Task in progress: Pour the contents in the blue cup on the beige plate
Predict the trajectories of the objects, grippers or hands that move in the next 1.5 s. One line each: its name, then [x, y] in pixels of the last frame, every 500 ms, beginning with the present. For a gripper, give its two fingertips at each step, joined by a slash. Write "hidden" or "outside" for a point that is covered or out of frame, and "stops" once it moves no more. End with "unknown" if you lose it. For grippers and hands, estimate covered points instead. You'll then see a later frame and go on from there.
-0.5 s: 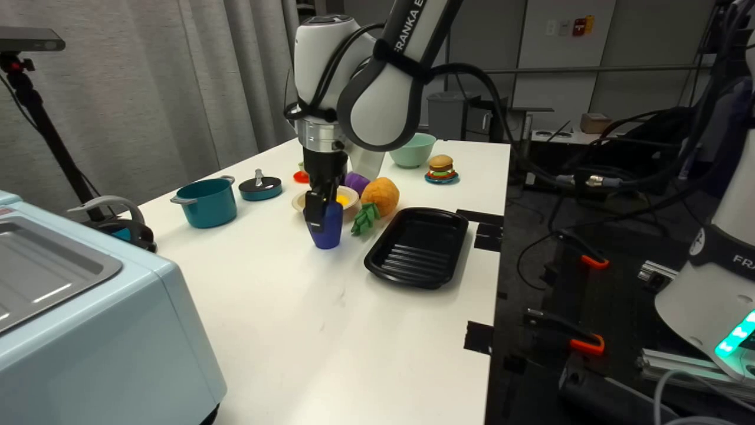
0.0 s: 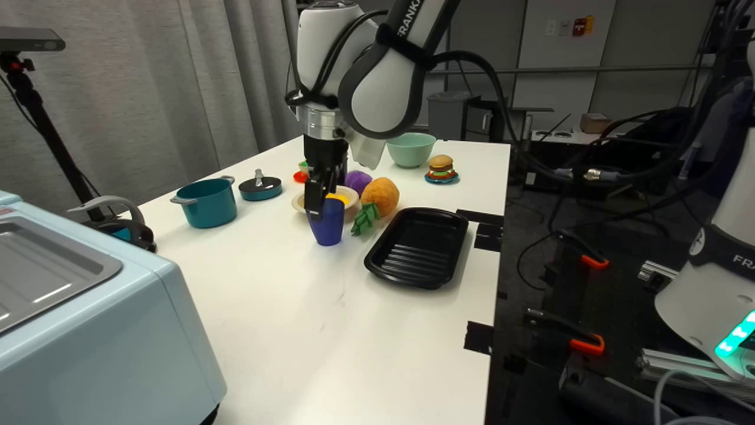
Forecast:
gripper: [329, 192]/[316, 218] [328, 170]/[312, 192] [337, 143]/[318, 162] [347, 135]/[328, 153]

